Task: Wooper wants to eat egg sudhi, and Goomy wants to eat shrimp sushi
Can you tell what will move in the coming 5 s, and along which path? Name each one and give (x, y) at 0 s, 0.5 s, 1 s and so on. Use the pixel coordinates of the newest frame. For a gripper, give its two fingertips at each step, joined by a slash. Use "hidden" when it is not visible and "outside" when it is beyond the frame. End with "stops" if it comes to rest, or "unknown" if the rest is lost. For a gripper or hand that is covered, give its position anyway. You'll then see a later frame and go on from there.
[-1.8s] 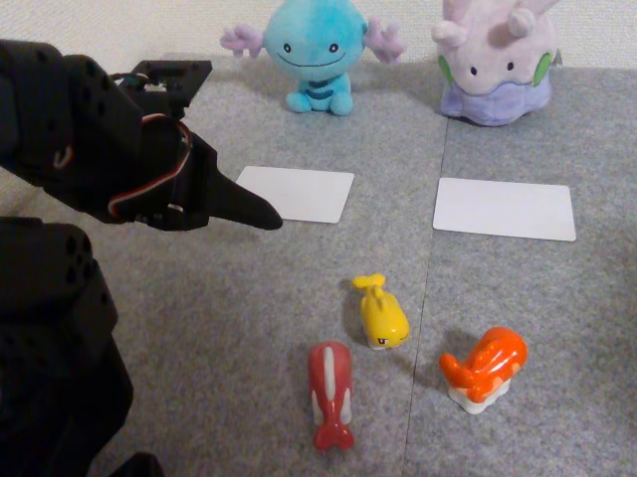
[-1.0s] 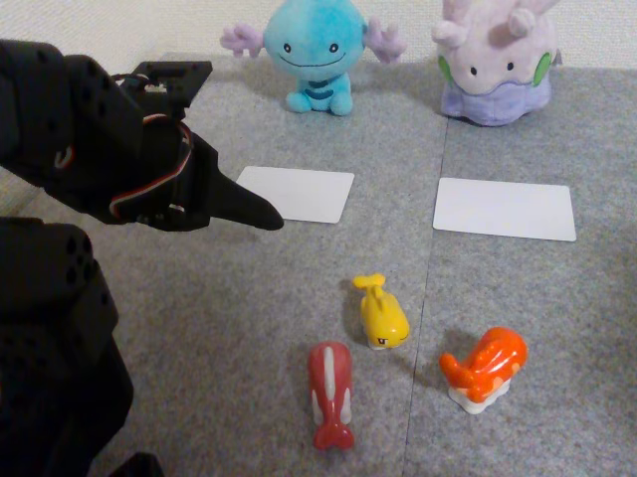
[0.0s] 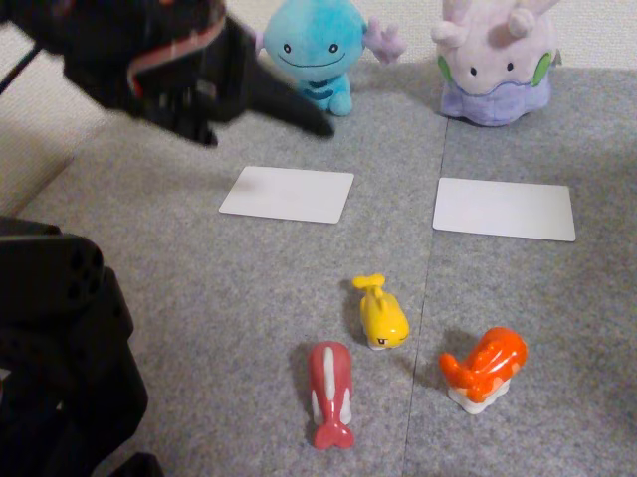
yellow fish-shaped egg sushi toy: (382, 314) (382, 314) (382, 314) (382, 314) (382, 314) (367, 317) (305, 219) (204, 141) (239, 133) (286, 170) (277, 184)
gripper: (220, 159)/(299, 158) (224, 141)/(318, 107) (264, 240)/(364, 219) (323, 304)/(414, 298) (344, 345)/(413, 345) (349, 340)/(362, 339) (311, 271)/(323, 270) (176, 156)/(187, 154) (224, 149)/(234, 149) (293, 176)/(302, 176) (267, 200)/(276, 200)

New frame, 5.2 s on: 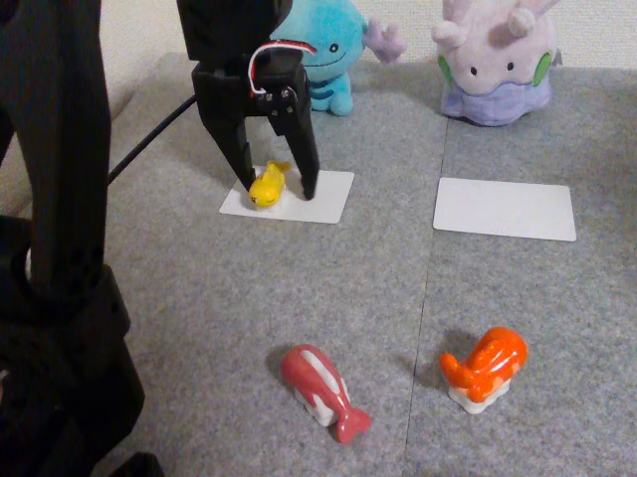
orange fish-shaped shrimp sushi toy: (485, 369) (485, 369) (485, 369) (485, 369) (485, 369) (485, 369) (485, 369) (485, 369) (485, 369) (483, 369) (452, 353)
gripper: (265, 201)/(292, 201) (262, 186)/(331, 186) (211, 68)/(296, 53) (161, 132)/(257, 102) (183, 227)/(282, 191) (255, 326)/(355, 303) (333, 331)/(451, 334) (421, 304)/(534, 344) (424, 369)/(520, 430) (438, 374)/(488, 405) (448, 366)/(461, 374)

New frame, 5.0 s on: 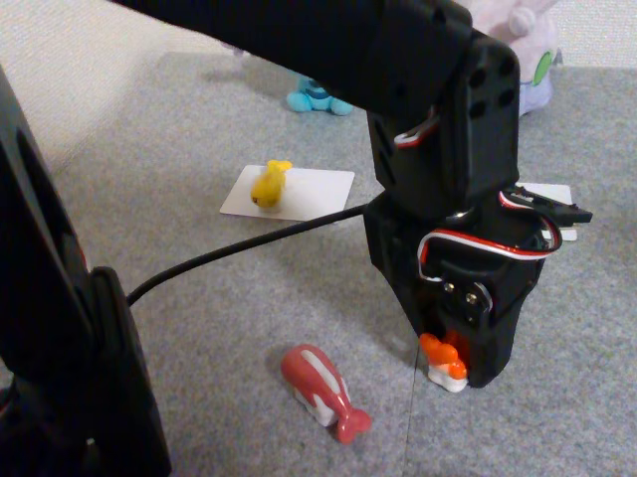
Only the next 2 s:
orange fish-shaped shrimp sushi toy: (452, 353) (397, 301) (375, 163) (388, 88) (440, 55)
gripper: (448, 366)/(461, 374) (392, 325)/(405, 332) (375, 186)/(389, 188) (372, 80)/(387, 80) (437, 86)/(452, 86)

